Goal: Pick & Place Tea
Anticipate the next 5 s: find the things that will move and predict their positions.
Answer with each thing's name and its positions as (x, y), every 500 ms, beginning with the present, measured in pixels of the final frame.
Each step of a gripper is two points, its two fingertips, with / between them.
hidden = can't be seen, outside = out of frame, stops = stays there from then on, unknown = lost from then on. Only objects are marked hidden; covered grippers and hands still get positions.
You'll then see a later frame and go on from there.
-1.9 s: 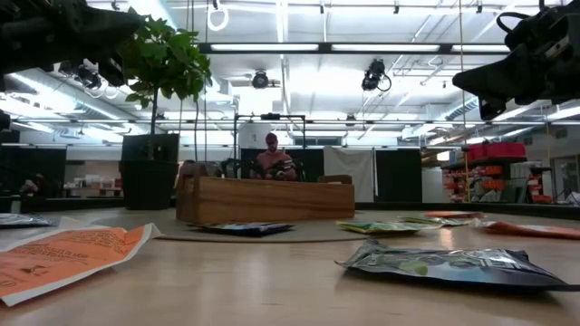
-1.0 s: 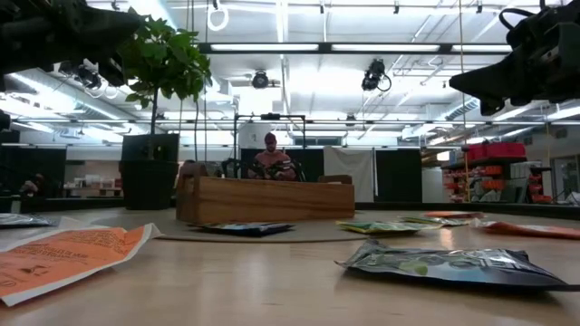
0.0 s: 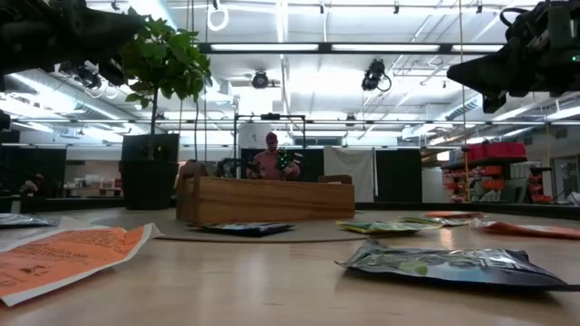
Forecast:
orange tea packet: (452, 215) (452, 215) (452, 215) (452, 215) (452, 215) (447, 210) (437, 199) (411, 207) (397, 216) stops
robot's left gripper: (142, 22)/(141, 20) (143, 25)/(141, 22) (143, 26)/(141, 24) (143, 29)/(142, 27) (143, 29)/(142, 27) (143, 28)/(142, 26) (143, 28)/(142, 26) (161, 42)/(159, 40) (202, 65)/(197, 56) (208, 70)/(202, 61) (208, 70)/(202, 61)
robot's right gripper: (448, 71)/(446, 75) (427, 82)/(425, 90) (436, 158)/(430, 152) (460, 209)/(450, 197) (466, 220)/(457, 208) (461, 220)/(460, 219) (448, 201)/(448, 201) (395, 125)/(395, 125) (435, 160)/(428, 159) (436, 196)/(415, 179) (429, 220)/(410, 200)

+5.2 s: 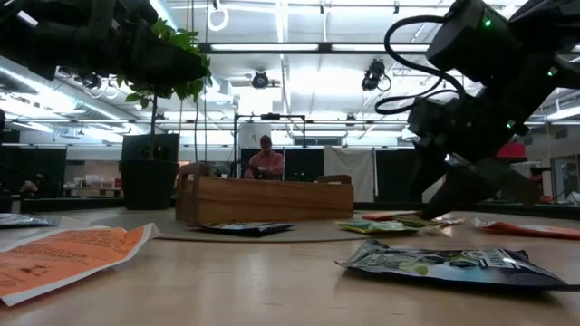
orange tea packet: (393, 216) (393, 214) (395, 213) (396, 214) (397, 214) (397, 215) (397, 211) (396, 207) (364, 141) (340, 101) (344, 100)
green tea packet: (429, 221) (425, 221) (422, 220) (420, 219) (420, 218) (416, 220) stops
robot's left gripper: (208, 70)/(202, 61) (208, 71)/(202, 60) (208, 70)/(202, 60) (208, 71)/(202, 61) (208, 71)/(202, 61) (207, 72)/(202, 62) (207, 73)/(201, 63) (207, 73)/(201, 63) (218, 80)/(213, 71) (273, 77)/(271, 67) (301, 89)/(302, 81)
robot's right gripper: (424, 221)/(407, 202) (424, 223)/(416, 215) (423, 222)/(423, 221) (413, 195)/(413, 195) (426, 194)/(425, 193) (435, 217)/(416, 197) (422, 220)/(413, 205) (420, 204)/(420, 204) (392, 129)/(391, 129) (353, 77)/(353, 77) (350, 78)/(350, 78)

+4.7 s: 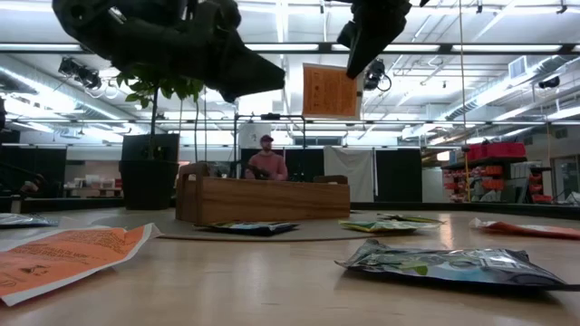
orange tea packet: (333, 91) (352, 105) (340, 100) (329, 95) (322, 92) (314, 87) (267, 56) (245, 41) (257, 53) (277, 69) (306, 92)
robot's left gripper: (287, 84)/(287, 75) (297, 97)/(297, 90) (302, 82)/(303, 75) (300, 89)/(300, 82) (300, 88)/(302, 81) (300, 86)/(300, 85) (251, 61)/(251, 60) (228, 46)/(228, 45) (229, 47)/(229, 46) (232, 51)/(232, 49) (219, 73)/(217, 65)
robot's right gripper: (350, 77)/(350, 77) (369, 88)/(369, 88) (350, 81)/(350, 81) (348, 83)/(348, 83) (337, 75)/(337, 75) (333, 68)/(331, 71) (325, 54)/(318, 64) (278, 35)/(273, 42) (264, 27)/(262, 31) (273, 46)/(273, 46) (324, 83)/(324, 83)

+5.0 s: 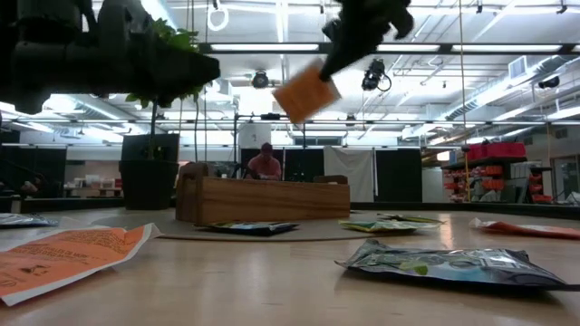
orange tea packet: (306, 92) (320, 134) (317, 154) (320, 164) (314, 167) (315, 178) (311, 183) (306, 186) stops
robot's left gripper: (219, 73)/(217, 65) (211, 84)/(208, 75) (211, 89)/(208, 80) stops
robot's right gripper: (324, 83)/(324, 83) (329, 121)/(329, 121) (325, 140)/(325, 140) (328, 145)/(328, 145) (319, 149)/(319, 149) (321, 159)/(321, 159) (311, 165)/(308, 164) (297, 162)/(285, 153) (309, 114)/(300, 115) (355, 108)/(341, 116) (405, 97)/(388, 107)

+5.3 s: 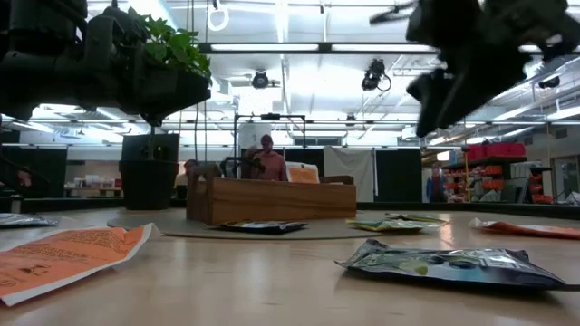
orange tea packet: (531, 229) (531, 229) (532, 229) (534, 228) (534, 228) (517, 224) (498, 215) (498, 219) (501, 228) (500, 231) (496, 230)
yellow-green tea packet: (394, 225) (394, 225) (394, 225) (394, 225) (394, 225) (394, 225) (394, 225) (389, 226) (383, 226) stops
robot's right gripper: (441, 132)/(421, 139) (494, 191)/(471, 190) (491, 231)/(462, 220) (488, 197)/(461, 191) (502, 202)/(463, 196) (512, 247)/(470, 236) (481, 245)/(479, 244) (450, 234)/(449, 234) (432, 186)/(426, 187) (473, 197)/(446, 191) (482, 236)/(452, 224)

